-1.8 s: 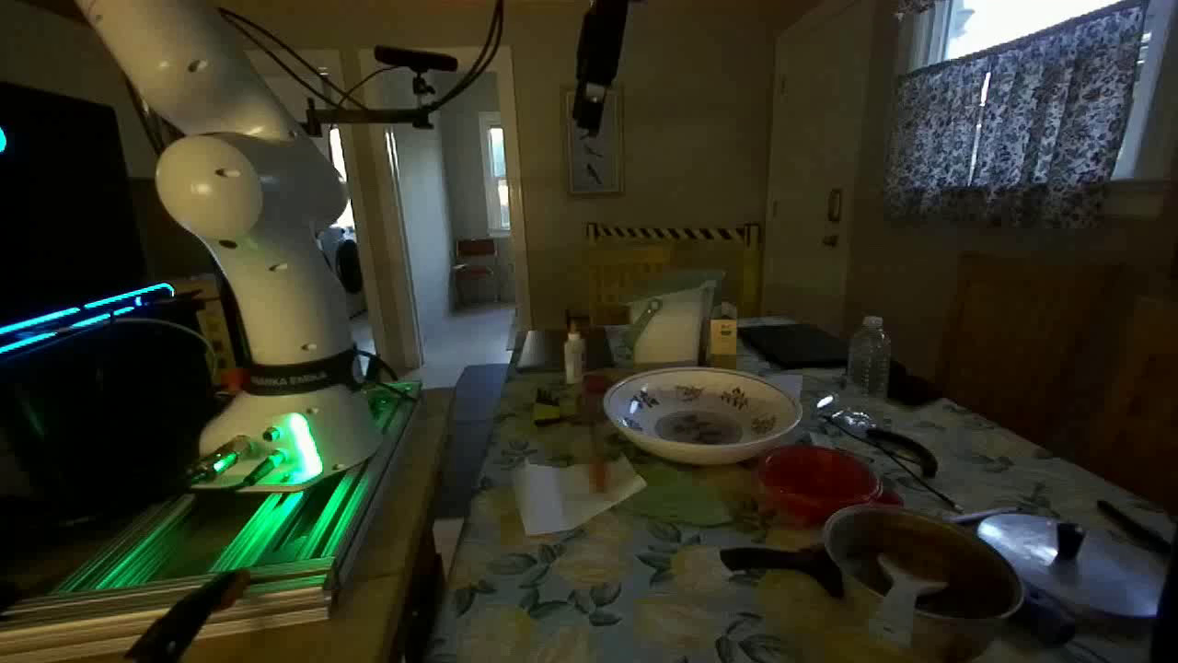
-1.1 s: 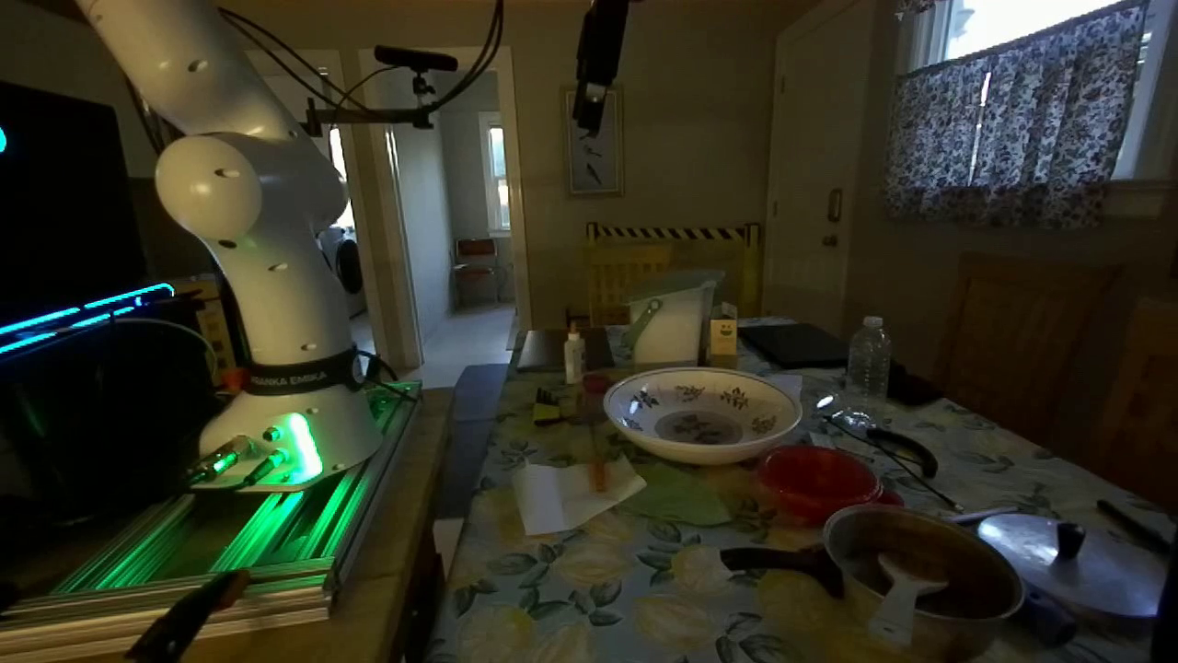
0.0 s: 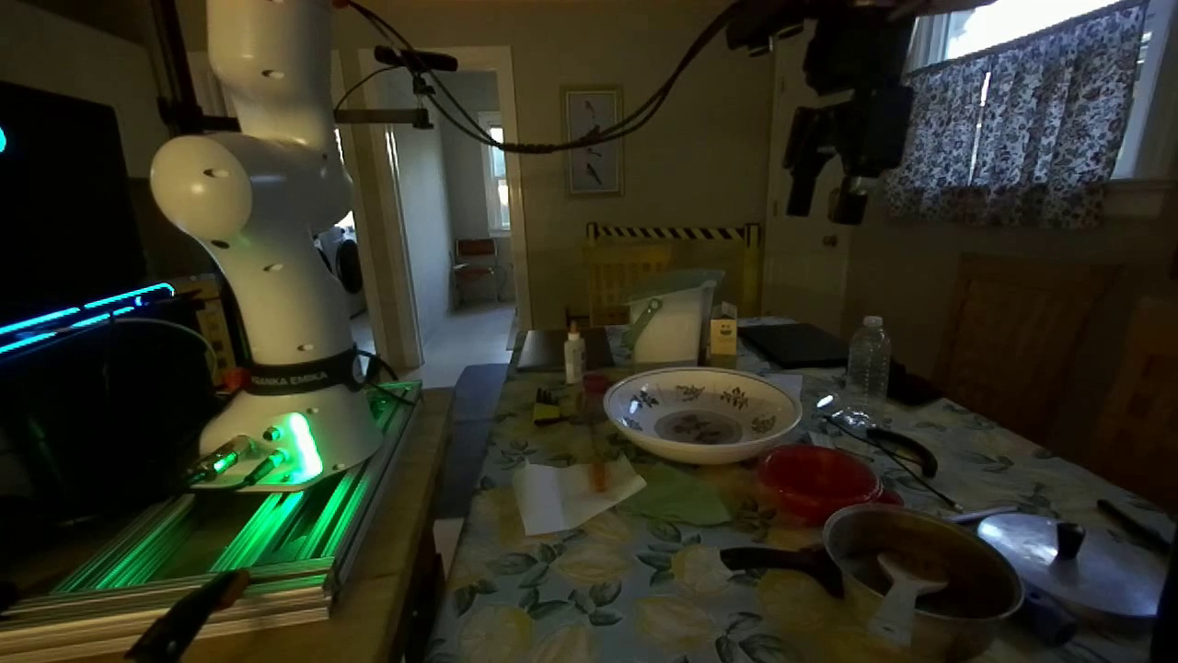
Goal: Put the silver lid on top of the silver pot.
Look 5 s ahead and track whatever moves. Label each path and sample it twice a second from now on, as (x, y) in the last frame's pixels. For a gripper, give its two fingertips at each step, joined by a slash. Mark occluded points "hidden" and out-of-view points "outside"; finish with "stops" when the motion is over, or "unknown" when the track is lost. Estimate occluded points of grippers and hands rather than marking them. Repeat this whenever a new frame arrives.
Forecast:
gripper: (845, 223)/(800, 217) (946, 244)/(883, 238) (969, 257)/(904, 250) (965, 284)/(903, 272) (986, 353)/(924, 332) (1020, 406)/(955, 378) (1050, 468)/(984, 428) (1080, 497)/(1009, 453) (1078, 495)/(1008, 451) (1076, 506)/(1007, 462) (1097, 541)/(1024, 491)

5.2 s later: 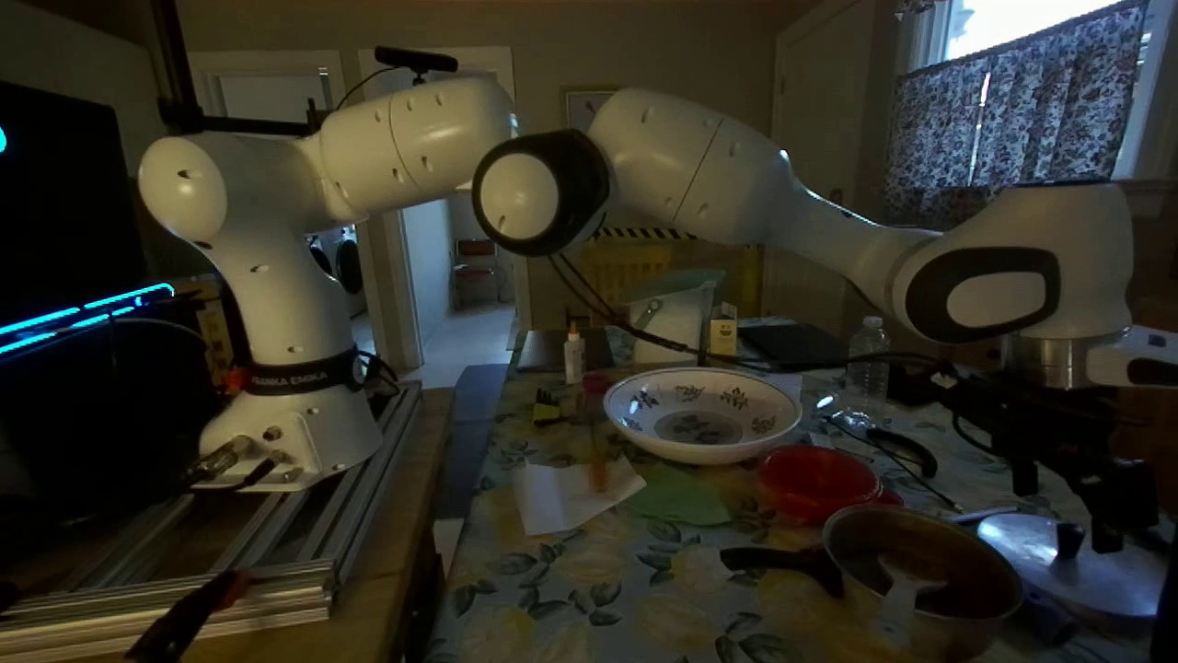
silver lid with black knob: (1079, 564) (1079, 564) (1079, 564) (1079, 564) (1079, 536) (1080, 507) (1079, 478) (1073, 448) (1046, 445) (1009, 447) (992, 463)
gripper: (1104, 550)/(1029, 498) (1107, 551)/(1029, 498) (1113, 555)/(1033, 502) (1096, 558)/(1049, 526) (1092, 549)/(1070, 535) (1095, 519)/(1072, 506) (1088, 455)/(1066, 445) (1087, 425)/(1064, 415) (1069, 425)/(1047, 415) (1025, 428)/(1007, 417) (1009, 442)/(992, 431)

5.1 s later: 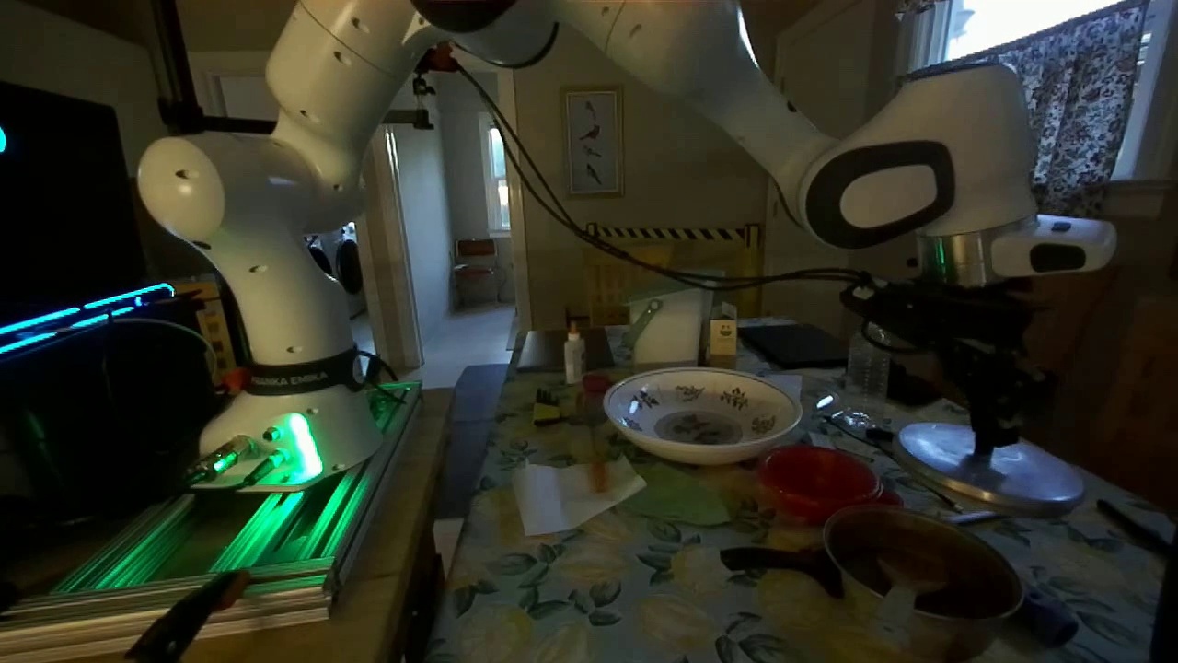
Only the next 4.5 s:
silver lid with black knob: (990, 466) (928, 464) (929, 493) (934, 525) (935, 543) (933, 543) (925, 555) stops
gripper: (1005, 444)/(988, 433) (943, 441)/(929, 430) (944, 444)/(930, 433) (958, 496)/(942, 483) (952, 516)/(935, 503) (950, 515)/(934, 503) (963, 521)/(921, 490) (940, 472)/(887, 435) (853, 377)/(822, 345) (791, 367)/(772, 335)

